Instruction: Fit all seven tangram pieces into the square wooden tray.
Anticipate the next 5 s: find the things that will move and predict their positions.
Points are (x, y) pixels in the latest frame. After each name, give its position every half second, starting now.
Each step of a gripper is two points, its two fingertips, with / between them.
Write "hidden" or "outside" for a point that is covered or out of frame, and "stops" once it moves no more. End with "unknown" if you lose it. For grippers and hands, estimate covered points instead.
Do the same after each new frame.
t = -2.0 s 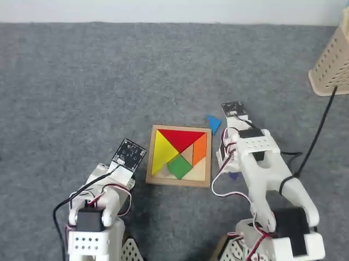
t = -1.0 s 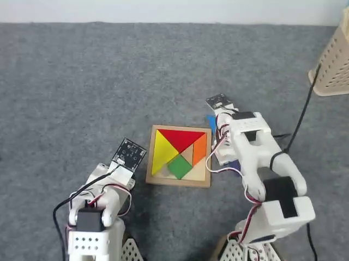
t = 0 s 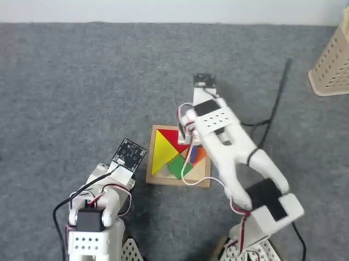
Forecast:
purple triangle piece: (194, 152) (191, 154) (204, 153) (204, 156) (204, 161) (205, 166) (205, 171) (204, 173) (202, 174) (199, 176) (197, 177)
right gripper: (190, 145)/(199, 145) (188, 146)/(197, 147) (201, 141)/(210, 141) (203, 150)/(212, 147) (202, 155)/(211, 152) (200, 160)/(209, 156) (199, 165)/(207, 161) (201, 168)/(209, 165) (204, 172)/(212, 168) stops

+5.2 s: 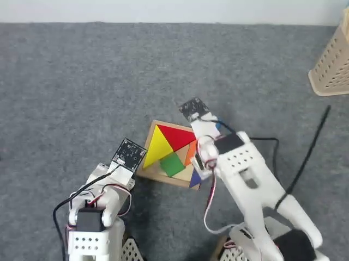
purple triangle piece: (197, 177) hidden hidden (192, 169) (189, 169) (188, 171) stops
right gripper: (203, 171)/(209, 167) (194, 175)/(200, 171) (187, 174)/(193, 170) (189, 168)/(195, 164) (198, 166)/(204, 164) (198, 166)/(204, 163) (197, 165)/(204, 163) (204, 146)/(213, 143) (207, 132)/(218, 128) (205, 129)/(217, 124) (207, 128)/(217, 124)

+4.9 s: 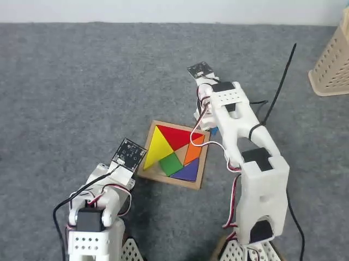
blue triangle piece: (214, 126) (213, 126) hidden (167, 169) hidden hidden (159, 169) hidden hidden (158, 169) (158, 169)
right gripper: (207, 128)/(217, 124) (207, 127)/(217, 124) (188, 144)/(195, 140) (168, 166)/(174, 159) (161, 173)/(166, 166) (158, 174)/(163, 167) (160, 173)/(165, 166) (159, 174)/(164, 168) (159, 178)/(164, 171) (158, 177)/(163, 171) (162, 172)/(167, 167)

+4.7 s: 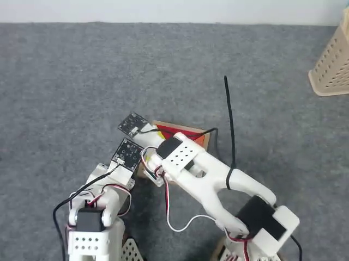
right gripper: (157, 177)/(162, 170) (165, 170)/(170, 165) (167, 168)/(172, 163) (162, 172)/(167, 167) (160, 173)/(165, 168) (160, 173)/(165, 168) (169, 173)/(174, 168) (212, 173)/(217, 170) (242, 180)/(248, 178) (252, 184)/(258, 182) (252, 183)/(258, 182)

